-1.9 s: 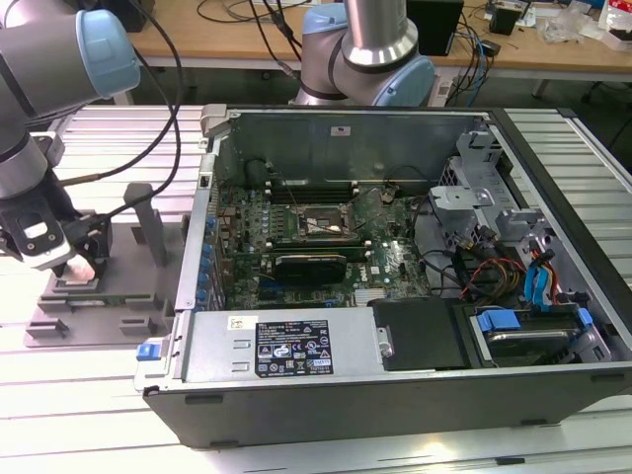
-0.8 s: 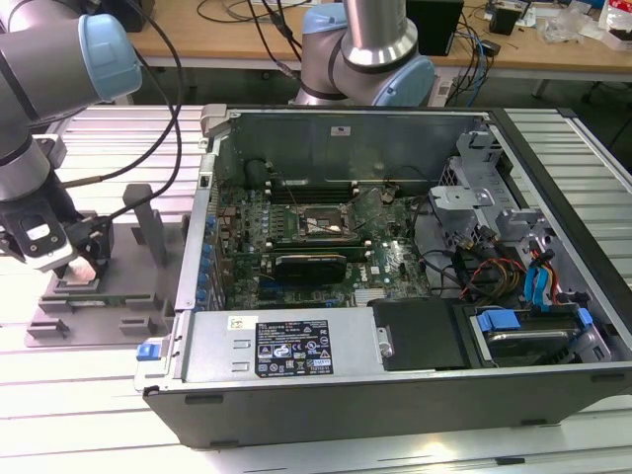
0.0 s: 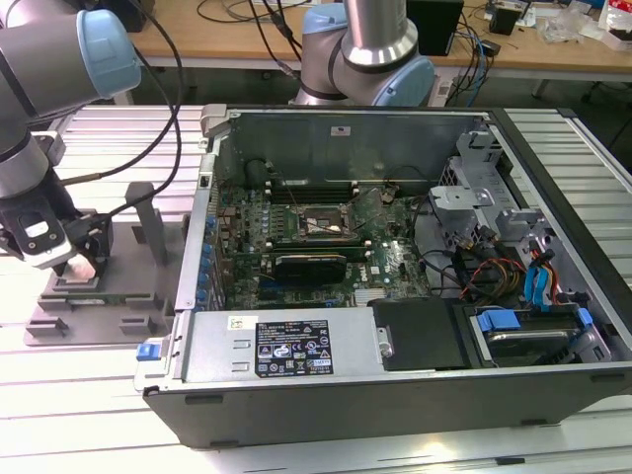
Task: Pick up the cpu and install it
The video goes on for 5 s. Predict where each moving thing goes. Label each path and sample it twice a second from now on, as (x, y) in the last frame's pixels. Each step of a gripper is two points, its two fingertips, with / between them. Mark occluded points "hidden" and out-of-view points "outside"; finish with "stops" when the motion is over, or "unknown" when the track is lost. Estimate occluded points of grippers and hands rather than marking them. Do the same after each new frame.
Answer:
square silver CPU: (79, 270) (77, 268) (76, 268) (72, 260) (68, 254) (60, 245) (52, 234) (43, 220) (28, 199) (18, 184) (12, 174)
gripper: (105, 272)/(72, 274) (105, 271)/(72, 274) (103, 272)/(70, 274) (100, 266)/(66, 268) (95, 258)/(61, 261) (90, 249)/(54, 252) (82, 237)/(45, 239) (74, 224)/(35, 226) (60, 202)/(18, 204) (54, 192)/(11, 195) (47, 182)/(3, 184)

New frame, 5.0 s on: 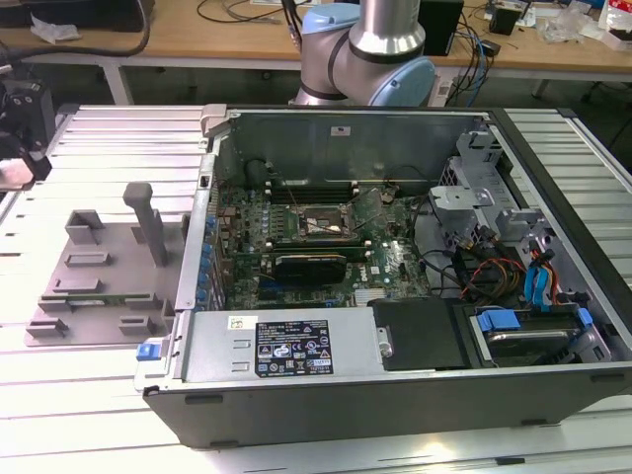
square silver CPU: (12, 174) (8, 168) (5, 163) (1, 158) (0, 151) (0, 147) (1, 146) (12, 146) (24, 146) (35, 146) (46, 146)
gripper: (47, 182)/(3, 184) (44, 176)/outside (41, 173)/outside (38, 167)/outside (33, 159)/outside (31, 156)/outside (39, 156)/outside (48, 156)/(1, 158) (59, 156)/(12, 158) (74, 156)/(28, 158) (84, 155)/(38, 158)

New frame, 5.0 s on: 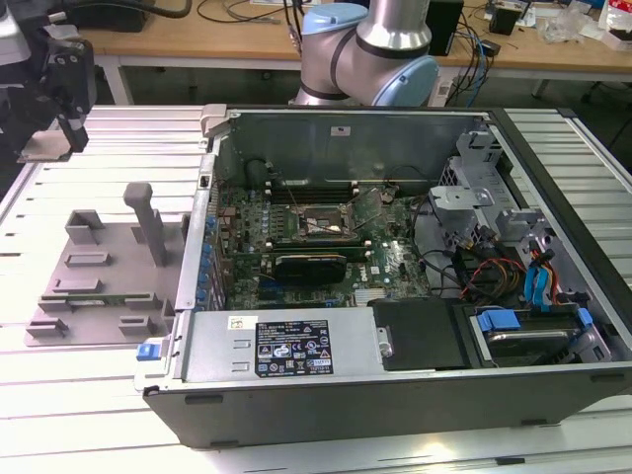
square silver CPU: (46, 146) (61, 146) (72, 146) (83, 146) (98, 146) (118, 146) (135, 146) (151, 146) (164, 145) (179, 145) (196, 145)
gripper: (84, 155)/(38, 158) (97, 155)/(51, 157) (107, 155)/(62, 157) (121, 155)/(75, 157) (135, 155)/(90, 157) (153, 154)/(108, 156) (171, 154)/(127, 156) (182, 154)/(138, 156) (197, 154)/(153, 156) (211, 153)/(167, 155) (227, 153)/(184, 155)

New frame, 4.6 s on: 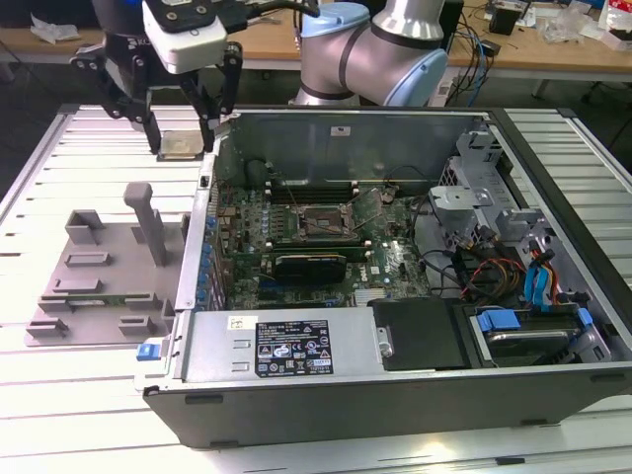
square silver CPU: (182, 145) (200, 145) (218, 144) (236, 144) (254, 144) (272, 144) (295, 145) (307, 147) (312, 150) (319, 157) (323, 163)
gripper: (213, 153)/(170, 155) (229, 153)/(186, 155) (245, 153)/(202, 155) (261, 153)/(219, 155) (282, 152)/(240, 154) (295, 152)/(253, 154) (318, 152)/(276, 154) (330, 155)/(289, 157) (332, 157)/(291, 159) (340, 164)/(300, 166) (343, 169)/(303, 171)

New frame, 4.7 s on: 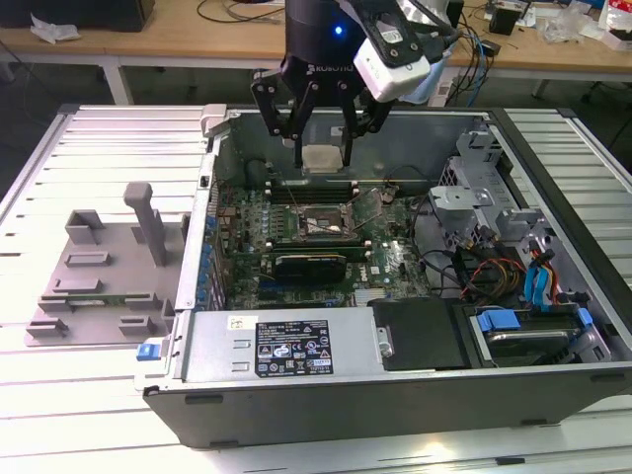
square silver CPU: (322, 160) (324, 165) (327, 171) (328, 173) (328, 172) (326, 168) stops
gripper: (342, 167)/(302, 169) (344, 173)/(305, 175) (346, 179)/(308, 181) (345, 178)/(308, 180) (345, 176)/(309, 178) (343, 171)/(308, 173) stops

